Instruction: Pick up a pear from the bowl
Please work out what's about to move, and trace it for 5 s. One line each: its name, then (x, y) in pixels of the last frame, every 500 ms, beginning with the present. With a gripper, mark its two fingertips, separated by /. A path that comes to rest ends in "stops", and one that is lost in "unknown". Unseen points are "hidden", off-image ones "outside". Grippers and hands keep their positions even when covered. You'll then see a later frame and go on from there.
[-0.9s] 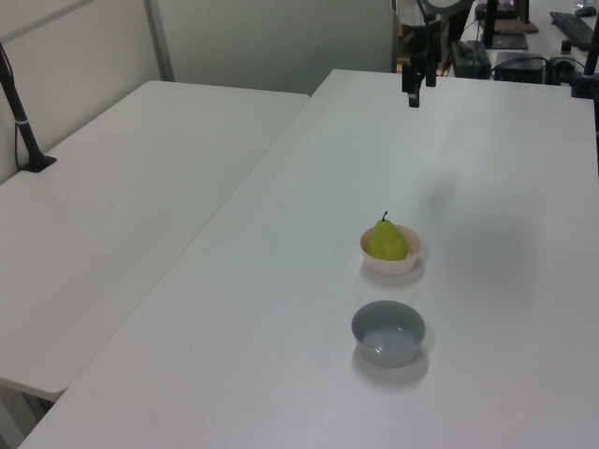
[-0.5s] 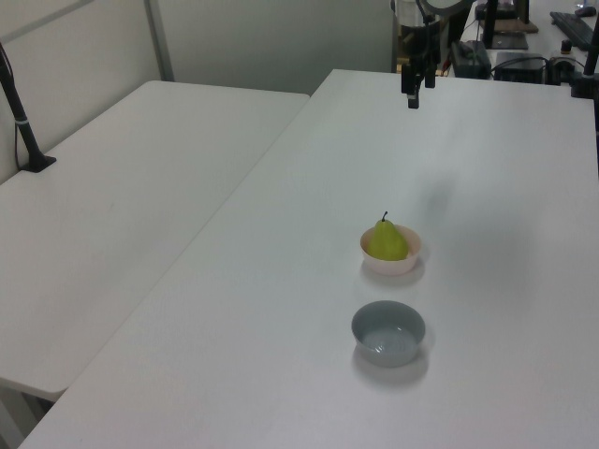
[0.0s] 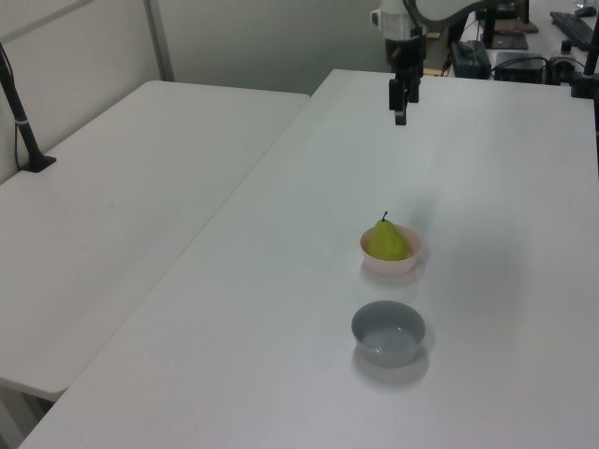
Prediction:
green pear: (387, 242) (387, 242) (387, 242) (387, 242) (387, 242) (385, 241) (385, 222) (397, 169) (413, 129) (412, 156) (412, 168)
gripper: (412, 105)/(401, 125) (402, 138)/(398, 163) (400, 190)/(399, 217) (396, 219)/(396, 247) (390, 234)/(390, 260) (390, 237)/(391, 259) (386, 213)/(386, 234) (397, 151)/(396, 167) (418, 126)/(417, 139) (416, 152)/(415, 165) (416, 162)/(415, 176)

